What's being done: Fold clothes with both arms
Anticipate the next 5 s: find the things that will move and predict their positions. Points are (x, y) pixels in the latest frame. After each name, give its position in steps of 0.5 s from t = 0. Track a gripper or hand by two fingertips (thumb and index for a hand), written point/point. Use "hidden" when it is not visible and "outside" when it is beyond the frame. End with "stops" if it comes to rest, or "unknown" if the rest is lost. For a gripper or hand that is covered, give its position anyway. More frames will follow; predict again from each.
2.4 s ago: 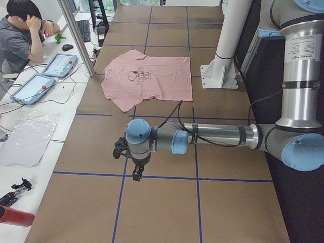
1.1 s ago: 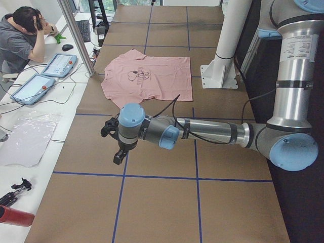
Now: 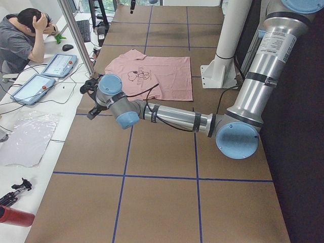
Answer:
human hand on the left: (34, 17)/(42, 14) (33, 16)/(40, 14) (32, 16)/(39, 15) (33, 16)/(40, 16) (34, 17)/(41, 17) (36, 17)/(43, 19) (33, 17)/(39, 17) (29, 16)/(35, 15) (33, 17)/(39, 17) (36, 18)/(43, 19) (40, 19)/(47, 21)
human hand on the right: (46, 29)/(43, 32) (46, 29)/(42, 32) (46, 27)/(42, 30) (46, 24)/(42, 24) (46, 21)/(42, 18) (46, 20)/(42, 15) stops
robot's left gripper: (95, 116)/(107, 104) (101, 111)/(111, 99) stops
robot's right gripper: (131, 16)/(131, 13) (128, 34)/(129, 30) (130, 45)/(131, 42) (130, 49)/(131, 46) (131, 51)/(132, 48) (131, 51)/(132, 48) (132, 52)/(133, 49) (132, 50)/(132, 50) (130, 48)/(130, 48) (127, 52)/(127, 52) (126, 59)/(128, 56)

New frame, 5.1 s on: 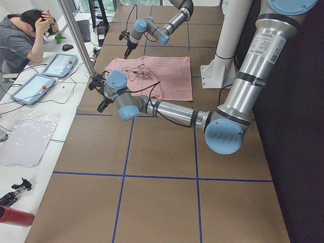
human hand on the left: (40, 19)/(48, 21) (37, 17)/(44, 19) (35, 17)/(42, 18) (31, 17)/(37, 16) (35, 20)/(40, 18) (46, 26)/(49, 23) (49, 27)/(52, 23) (49, 26)/(52, 22) (48, 24)/(51, 21) (43, 22)/(48, 21) (39, 19)/(46, 21)
human hand on the right: (47, 20)/(42, 15) (47, 20)/(42, 15) (47, 20)/(42, 15) (47, 20)/(42, 15) (47, 20)/(41, 14) (47, 19)/(41, 14) (47, 20)/(42, 15) (48, 21)/(43, 16) (49, 22)/(44, 17) (50, 24)/(46, 19) (50, 25)/(47, 21)
robot's left gripper: (102, 110)/(111, 98) (106, 109)/(114, 97) (114, 109)/(118, 98) (119, 113)/(121, 105) (122, 114)/(123, 108) (123, 114)/(124, 109) (124, 113)/(125, 110) (124, 109)/(124, 109) (121, 103)/(121, 103) (125, 85)/(125, 85) (126, 81)/(126, 81)
robot's right gripper: (126, 59)/(128, 56) (122, 54)/(125, 48) (124, 33)/(125, 28) (127, 27)/(127, 23) stops

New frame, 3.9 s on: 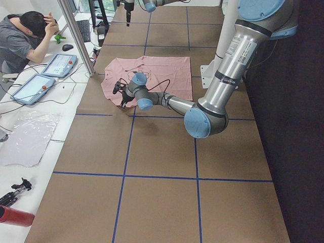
human hand on the left: (49, 24)/(52, 21) (44, 22)/(49, 21) (39, 19)/(46, 21) (32, 18)/(41, 20) (26, 17)/(35, 18) (27, 18)/(35, 18) (28, 18)/(36, 18) (36, 22)/(42, 20) (43, 26)/(47, 22) (46, 27)/(50, 23) (39, 22)/(43, 21)
human hand on the right: (49, 22)/(44, 17) (50, 23)/(45, 19) (50, 25)/(47, 20) (50, 26)/(48, 26) (51, 27)/(48, 31) outside outside outside outside (49, 22)/(44, 19) (48, 27)/(44, 27)
robot's left gripper: (121, 106)/(121, 105) (124, 86)/(124, 86) (126, 81)/(126, 81) (127, 79)/(128, 75) (138, 76)/(141, 67) (159, 76)/(162, 65) (179, 84)/(178, 75) (187, 95)/(185, 89) (188, 99)/(186, 93) (190, 101)/(189, 95) (191, 102)/(190, 96)
robot's right gripper: (128, 27)/(128, 22) (128, 27)/(128, 22) (128, 28)/(128, 23) (129, 28)/(129, 23) (145, 36)/(146, 32) (170, 42)/(172, 38) (181, 48)/(184, 45) stops

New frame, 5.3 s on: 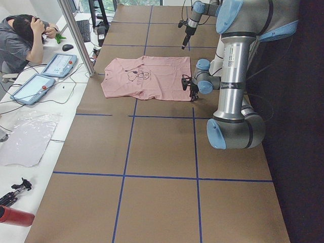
pink t-shirt: (147, 78) (147, 78) (147, 78) (147, 78) (147, 78) (147, 78) (147, 78) (147, 78) (148, 78) (153, 76) (158, 75)
human hand on the right: (48, 29)/(44, 32) (49, 29)/(45, 32) (50, 29)/(47, 32) (52, 28)/(48, 32) (52, 27)/(48, 27) (52, 24)/(48, 21) (52, 21)/(48, 16) (52, 16)/(48, 12) (51, 13)/(48, 8) (48, 15)/(44, 10) (45, 17)/(40, 12)
robot's left gripper: (192, 101)/(191, 97) (192, 101)/(191, 98) (191, 100)/(191, 99) (191, 99)/(191, 98) (192, 97)/(191, 97) (192, 97)/(192, 97) (192, 97)/(192, 97) (192, 97)/(192, 96) (192, 96)/(192, 96) (194, 90)/(194, 89) (201, 62)/(201, 62)
robot's right gripper: (183, 50)/(185, 46) (183, 50)/(185, 46) (183, 50)/(185, 46) (184, 52)/(187, 48) (187, 57)/(190, 53) (189, 59)/(190, 56) (189, 59)/(190, 56) (188, 60)/(189, 58) (186, 59)/(187, 58) (185, 54)/(185, 54) (190, 33)/(190, 33)

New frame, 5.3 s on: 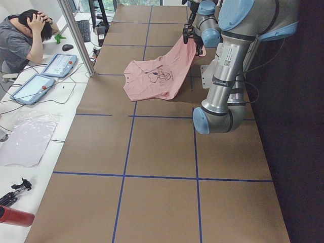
pink t-shirt: (161, 74) (156, 76) (151, 78) (148, 79) (146, 80) stops
robot's left gripper: (196, 56)/(196, 56) (169, 67)/(169, 67) (146, 78)/(146, 77) (125, 95)/(125, 95) (121, 106)/(124, 99) (128, 100)/(133, 91) (154, 100)/(155, 89) (166, 100)/(166, 94) (167, 101)/(167, 95) stops
robot's right gripper: (188, 30)/(188, 29) (168, 39)/(168, 39) (149, 44)/(149, 44) (134, 53)/(134, 53) (130, 56)/(133, 51) (132, 53)/(135, 47) (134, 51)/(136, 45) stops

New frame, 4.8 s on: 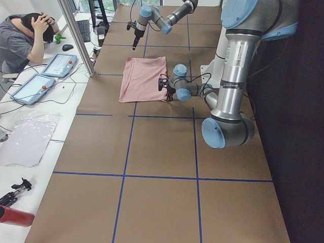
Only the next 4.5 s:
pink t-shirt: (145, 80) (144, 80) (143, 81) (137, 84) (131, 88) (127, 91) stops
robot's left gripper: (167, 101)/(167, 96) (167, 99)/(167, 99) (160, 99)/(160, 99) (134, 106)/(134, 106) (105, 110)/(105, 110) (96, 116)/(98, 113) (90, 117)/(99, 108) stops
robot's right gripper: (134, 50)/(136, 45) (134, 50)/(136, 45) (134, 50)/(136, 45) (135, 52)/(135, 48) (136, 53)/(135, 48) (136, 54)/(136, 48) (133, 62)/(134, 55) (135, 72)/(138, 66) (140, 76)/(143, 71) (142, 77)/(145, 72)

